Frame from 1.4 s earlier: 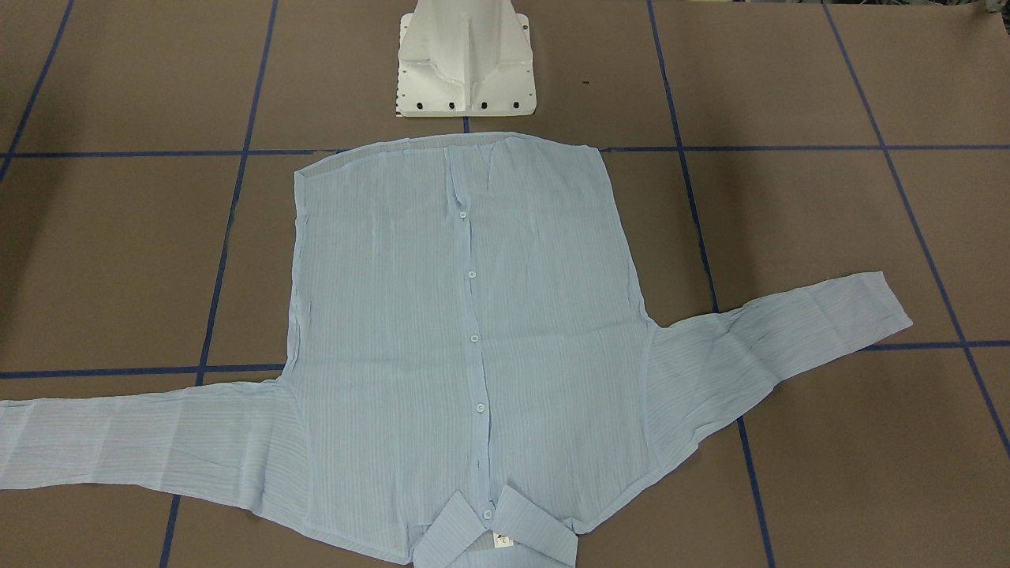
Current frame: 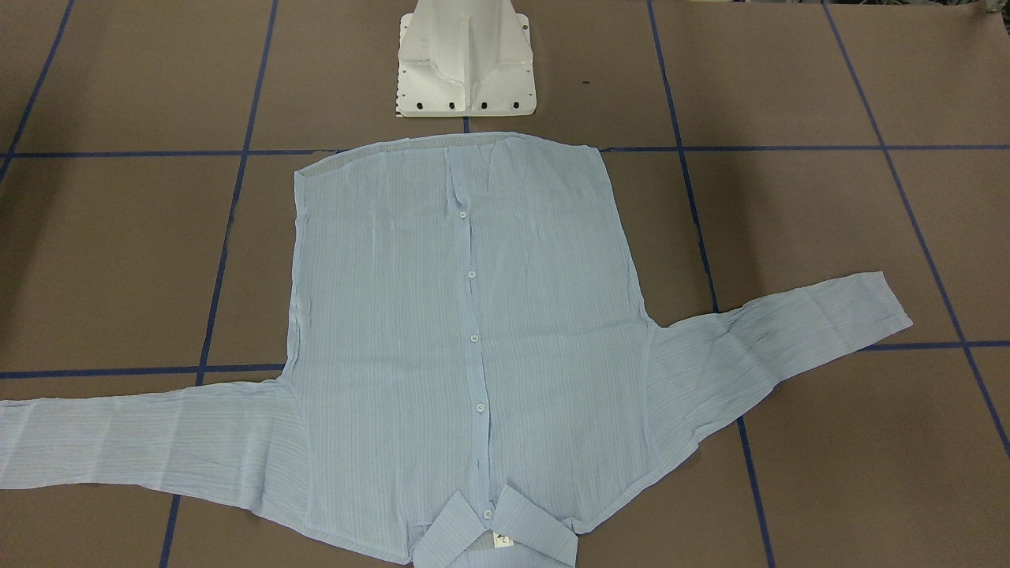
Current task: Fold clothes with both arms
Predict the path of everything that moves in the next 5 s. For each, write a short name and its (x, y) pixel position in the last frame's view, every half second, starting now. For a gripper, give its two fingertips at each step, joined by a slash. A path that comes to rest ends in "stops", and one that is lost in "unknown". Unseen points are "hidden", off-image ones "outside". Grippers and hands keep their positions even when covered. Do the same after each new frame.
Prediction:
robot's right gripper: outside outside outside outside outside outside outside (1, 414)/outside outside outside outside

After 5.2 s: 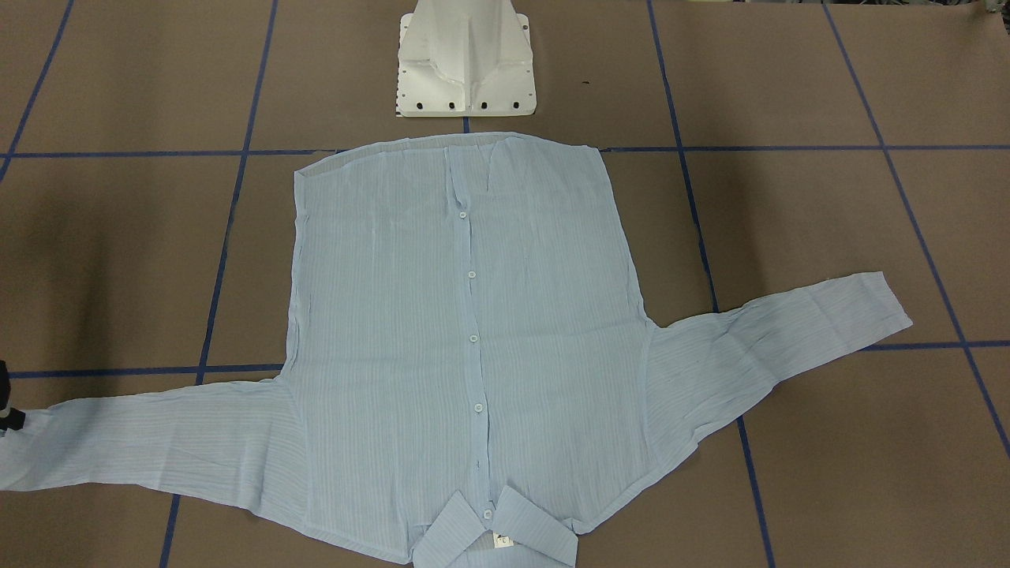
light blue button-up shirt: (459, 358) (482, 354) (503, 350) stops
robot's left gripper: outside outside outside outside outside outside outside outside/(958, 273) (935, 265)/(894, 272) (916, 272)/(879, 282) (896, 273)/(864, 281)
robot's right gripper: (19, 423)/(17, 423) (233, 393)/(232, 393) (441, 366)/(440, 367) (541, 359)/(540, 359) (556, 356)/(553, 357) (610, 330)/(560, 351) (580, 352)/(519, 372) (438, 367)/(369, 380) (298, 337)/(221, 352) (257, 315)/(183, 331) (254, 313)/(180, 329)

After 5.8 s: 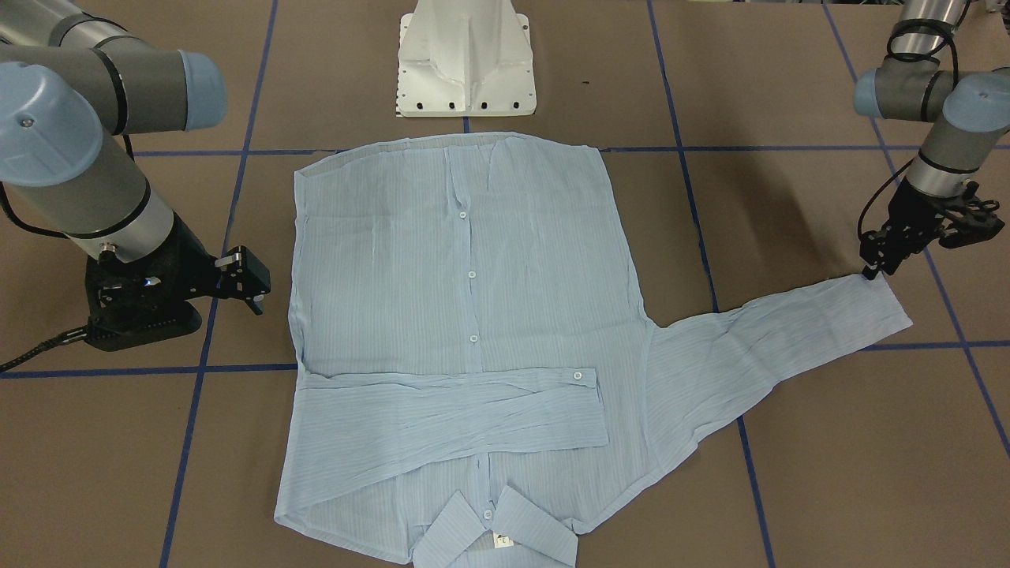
light blue button-up shirt: (507, 350) (507, 350) (507, 350) (501, 351) (489, 352) (481, 351) (475, 351) (470, 350) stops
robot's left gripper: (886, 274)/(866, 279) (882, 275)/(868, 278) (865, 276)/(865, 276) (821, 308)/(821, 308) (732, 350)/(731, 350) (566, 351)/(565, 351) (448, 319)/(448, 319) (423, 310)/(423, 310) (397, 286)/(396, 286) (395, 319)/(395, 319) (347, 276)/(332, 277)
robot's right gripper: (257, 309)/(183, 326) (256, 308)/(182, 324) (252, 305)/(177, 321) (213, 294)/(139, 306) (185, 283)/(112, 295) (172, 269)/(99, 282) stops

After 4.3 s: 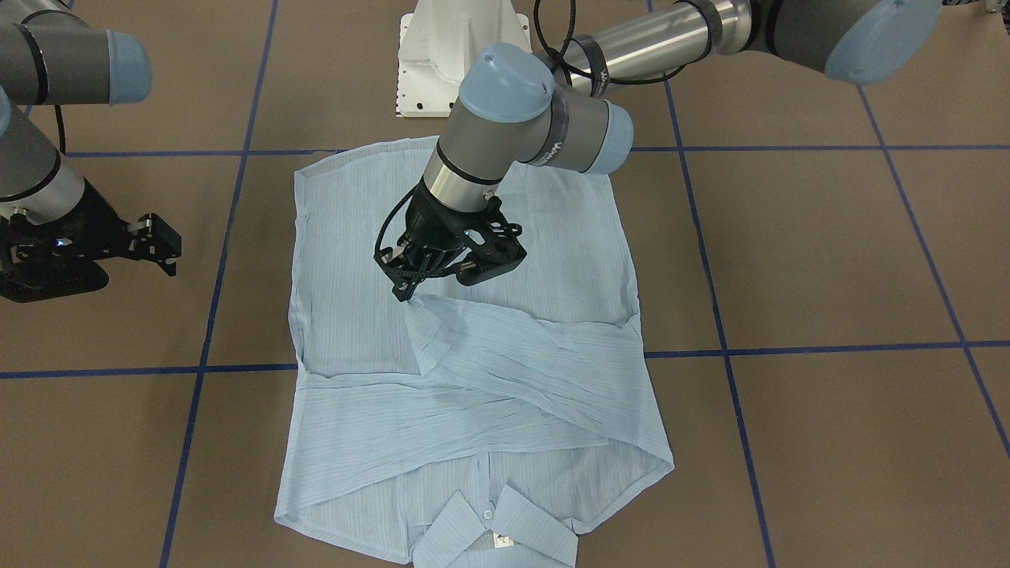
robot's left gripper: (399, 297)/(399, 297) (364, 301)/(363, 301) (367, 271)/(333, 270) (431, 268)/(379, 266) (529, 231)/(478, 226) (567, 197)/(514, 190) (570, 194)/(517, 187) (575, 197)/(522, 191) stops
robot's right gripper: (172, 270)/(100, 282) (173, 270)/(101, 282) (174, 271)/(102, 283) (182, 270)/(111, 283) (264, 238)/(201, 248) (325, 174)/(271, 179) (303, 161)/(252, 166) (319, 168)/(269, 174) (323, 176)/(278, 182) (319, 179)/(282, 184) (312, 181)/(289, 184)

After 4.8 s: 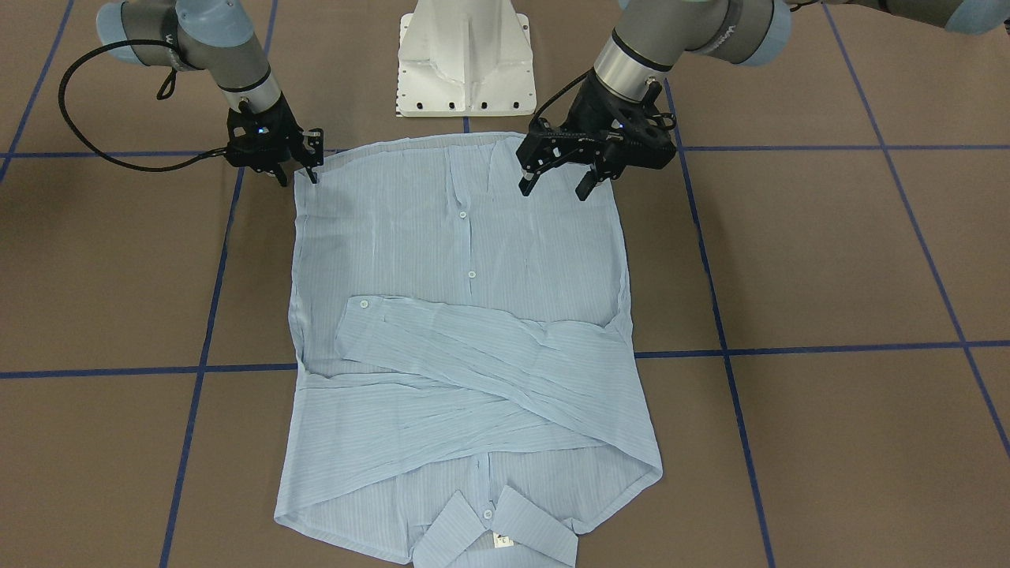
robot's left gripper: (576, 199)/(524, 194) (577, 200)/(525, 195) (578, 201)/(526, 196) (579, 202)/(527, 197) (594, 207)/(543, 205) (620, 185)/(573, 187) (624, 159)/(581, 165) (614, 150)/(575, 155) (619, 158)/(583, 164) (611, 166)/(576, 173) (609, 167)/(575, 173)
robot's right gripper: (315, 181)/(286, 184) (308, 182)/(291, 184) (305, 183)/(292, 184) (300, 180)/(300, 180) (308, 168)/(308, 168) (314, 167)/(314, 167) stops

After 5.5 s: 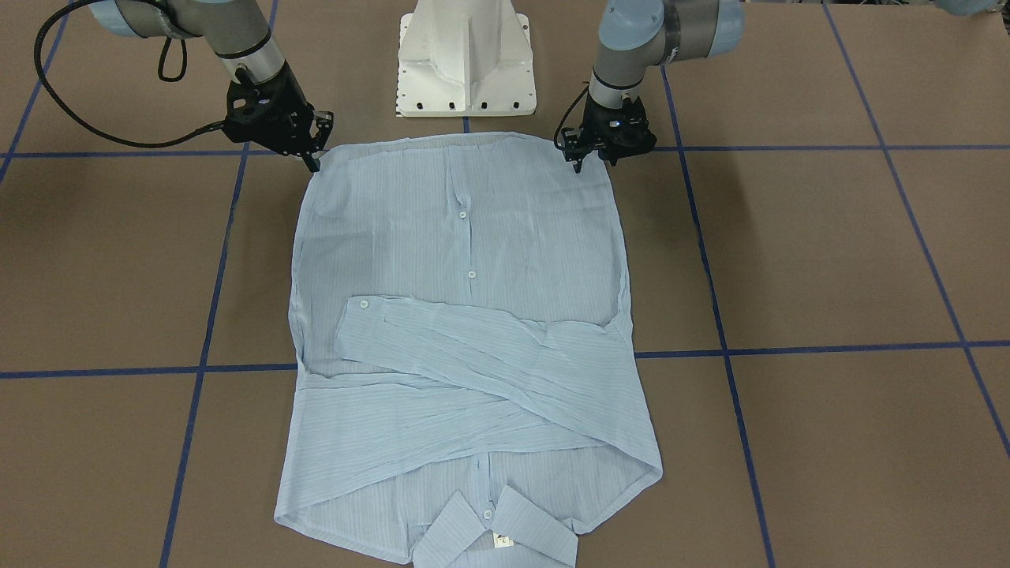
robot's left gripper: (609, 165)/(576, 171) (610, 165)/(578, 171) (608, 165)/(580, 170) (607, 165)/(582, 170) (598, 167)/(590, 168) (590, 158)/(590, 158) (597, 164)/(597, 164) (600, 167)/(600, 167) (602, 168)/(601, 168) (600, 169)/(600, 169) (607, 177)/(606, 177)
robot's right gripper: (317, 170)/(317, 170) (316, 171)/(316, 171) (314, 172)/(314, 172) (313, 172)/(313, 172) (311, 173)/(311, 173) (309, 175)/(309, 175) (306, 178)/(306, 178) (294, 185)/(294, 185) (285, 192)/(285, 192) (280, 196)/(280, 196) (268, 202)/(268, 202)

